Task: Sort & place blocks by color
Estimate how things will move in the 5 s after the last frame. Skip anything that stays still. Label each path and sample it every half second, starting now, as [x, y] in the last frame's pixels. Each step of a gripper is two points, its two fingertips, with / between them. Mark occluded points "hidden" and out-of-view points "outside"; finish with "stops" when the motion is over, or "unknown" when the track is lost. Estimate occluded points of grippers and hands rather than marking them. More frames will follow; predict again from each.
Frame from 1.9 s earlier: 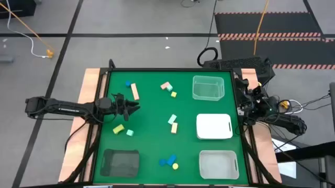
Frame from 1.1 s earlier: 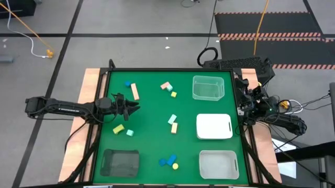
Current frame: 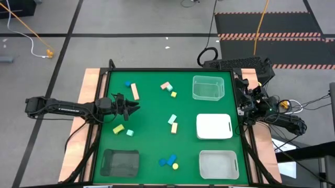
robot's left gripper: [139, 104]/[140, 107] [139, 104]/[140, 107] [139, 104]/[140, 107] [139, 104]/[140, 107] [139, 104]/[140, 108] [139, 101]/[140, 104] [136, 92]/[136, 94] [136, 87]/[136, 90] [139, 87]/[141, 89] stops
robot's right gripper: [233, 90]/[232, 80] [233, 90]/[232, 80] [220, 100]/[216, 93] [219, 98]/[214, 94] [219, 95]/[214, 93] [218, 95]/[213, 93] [217, 93]/[213, 90] [212, 87]/[210, 83] [193, 83]/[195, 78] [173, 91]/[178, 84] [170, 95]/[177, 88]

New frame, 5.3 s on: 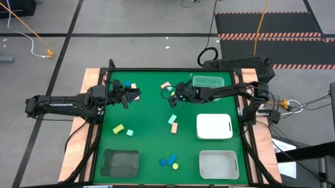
small yellow cube: [174, 95] hidden hidden hidden hidden hidden hidden hidden hidden [211, 96] [211, 96]
robot's left gripper: [140, 90]/[141, 93] [140, 89]/[141, 92] [140, 88]/[141, 91] [140, 88]/[141, 91] [140, 88]/[141, 91] [139, 93]/[142, 95] [142, 94]/[145, 97] [139, 93]/[142, 95] [130, 95]/[134, 96] [132, 99]/[141, 98] [133, 96]/[142, 93]
robot's right gripper: [170, 97]/[177, 93] [170, 96]/[176, 89] [170, 97]/[176, 90] [171, 98]/[175, 93] [172, 97]/[174, 95] [177, 88]/[180, 85] [200, 85]/[203, 84] [210, 92]/[216, 91] [201, 91]/[208, 90] [199, 83]/[205, 82] [205, 77]/[211, 74]

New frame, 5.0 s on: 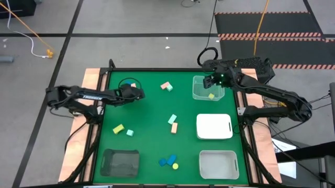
long pink block: [135, 91] [135, 91] [142, 91] [158, 90] [161, 92] [164, 93] [171, 92] [177, 92] [190, 102] [206, 116] [213, 125]
robot's left gripper: [133, 96]/[142, 93] [131, 94]/[139, 95] [141, 97]/[144, 98] [156, 93]/[159, 95] [159, 88]/[162, 92] [162, 93]/[165, 96] [163, 91]/[165, 95] [160, 87]/[168, 96] [150, 80]/[158, 87] [141, 79]/[148, 82] [132, 81]/[139, 83]
robot's right gripper: [205, 77]/[211, 74] [205, 76]/[211, 74] [203, 78]/[208, 76] [184, 78]/[186, 78] [170, 85]/[172, 86] [169, 84]/[171, 85] [169, 85]/[170, 85] [177, 85]/[177, 85] [192, 95]/[192, 94] [202, 109]/[203, 109] [211, 116]/[213, 114]

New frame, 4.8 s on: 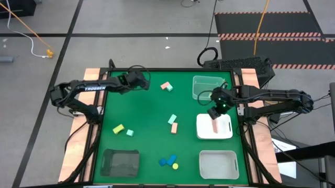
long pink block: [215, 124] [212, 127] [209, 129] stops
robot's left gripper: [136, 78]/[144, 80] [126, 83]/[135, 84] [124, 86]/[132, 86] [125, 83]/[133, 83] [123, 81]/[131, 82] [126, 82]/[133, 83] [130, 86]/[132, 87] [131, 89]/[134, 90] [131, 92]/[134, 100] [130, 95]/[132, 104] [130, 98]/[132, 103]
robot's right gripper: [211, 116]/[212, 115] [210, 116]/[213, 112] [209, 116]/[214, 112] [209, 116]/[214, 112] [208, 114]/[212, 110] [207, 114]/[211, 110] [207, 114]/[211, 110] [207, 114]/[211, 109] [207, 114]/[211, 109] [207, 114]/[211, 109] [205, 111]/[209, 106]

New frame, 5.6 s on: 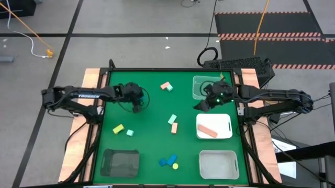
blue cube: [141, 98] [156, 96] [159, 99] [161, 101] hidden hidden hidden hidden hidden hidden hidden
robot's left gripper: [142, 96]/[143, 100] [158, 92]/[159, 97] [159, 99]/[160, 103] [165, 96]/[166, 101] [173, 95]/[174, 100] [172, 94]/[173, 100] [163, 96]/[166, 104] [145, 101]/[149, 108] [137, 106]/[143, 111] [137, 117]/[143, 122] [118, 122]/[124, 128]
robot's right gripper: [193, 107]/[196, 105] [175, 101]/[177, 100] [164, 97]/[166, 97] [164, 97]/[166, 97] [164, 96]/[167, 96] [166, 97]/[166, 97] [179, 99]/[180, 99] [199, 145]/[200, 145] [219, 167]/[220, 166] [216, 164]/[218, 160] [218, 165]/[217, 158]

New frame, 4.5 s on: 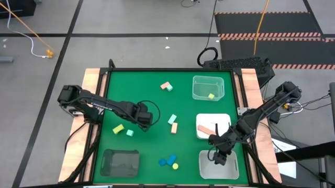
yellow rectangular block: [118, 129] [118, 129] [118, 129] [118, 129] [118, 129] hidden [130, 135] [133, 160] hidden hidden [141, 155]
robot's left gripper: [137, 117]/[143, 122] [118, 122]/[124, 128] [117, 128]/[123, 134] [114, 126]/[120, 132] [115, 126]/[121, 131] [119, 129]/[122, 132] [132, 133]/[135, 136] [127, 170]/[128, 173] [116, 170]/[119, 174] [124, 170]/[127, 173] [152, 145]/[154, 148]
robot's right gripper: [216, 164]/[218, 160] [218, 165]/[217, 158] [215, 163]/[214, 156] [203, 150]/[202, 143] [196, 141]/[195, 134] [185, 124]/[185, 118] [181, 104]/[183, 98] [182, 105]/[184, 100] [184, 109]/[186, 104] [182, 112]/[183, 107] [182, 117]/[183, 115]

